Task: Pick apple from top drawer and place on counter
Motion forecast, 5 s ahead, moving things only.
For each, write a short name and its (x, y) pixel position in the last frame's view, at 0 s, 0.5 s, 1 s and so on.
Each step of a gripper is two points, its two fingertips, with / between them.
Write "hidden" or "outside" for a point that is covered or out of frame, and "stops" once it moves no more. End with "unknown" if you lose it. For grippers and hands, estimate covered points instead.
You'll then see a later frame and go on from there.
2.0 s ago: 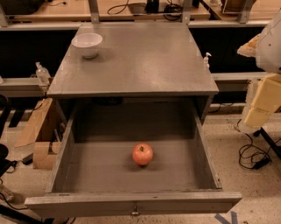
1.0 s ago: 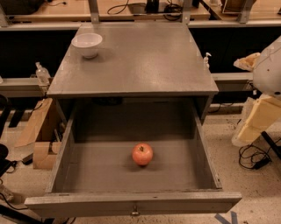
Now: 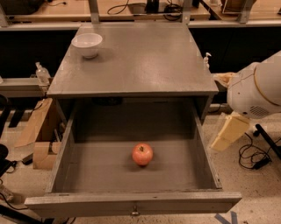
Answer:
red apple: (142, 154) (142, 154) (142, 154) (142, 154) (142, 154) (142, 154) (142, 154) (138, 154) (137, 154) (137, 154) (137, 151)
robot gripper: (212, 76)/(212, 149) (189, 95)/(183, 158) (171, 109)/(160, 164) (170, 110)/(158, 164) (159, 118)/(149, 169) (147, 125)/(140, 175) (136, 135)/(132, 175) (131, 140)/(128, 169) (130, 142)/(128, 166) (130, 142)/(127, 166) (129, 140)/(128, 163)

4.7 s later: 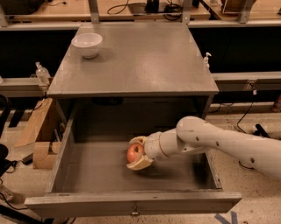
red apple: (137, 154) (137, 150) (138, 137) (139, 126) (136, 120) (135, 100) (136, 76) (139, 55) (144, 45) (148, 44) (151, 43)
robot gripper: (130, 142)/(127, 166) (129, 139)/(128, 162) (130, 127)/(129, 149) (130, 116)/(130, 137) (126, 110)/(128, 132) (125, 90)/(126, 112) (126, 66)/(126, 88) (130, 45)/(129, 66) (137, 33)/(133, 55) (142, 33)/(136, 51) (147, 33)/(140, 46)

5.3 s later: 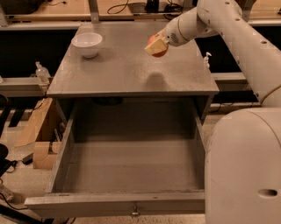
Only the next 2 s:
red apple: (158, 46) (163, 52) (162, 53) (163, 55) (167, 59)
robot gripper: (153, 37)/(146, 49) (158, 44)/(150, 55) (157, 45)/(149, 56) (160, 45)/(148, 60) (167, 43)/(144, 66)

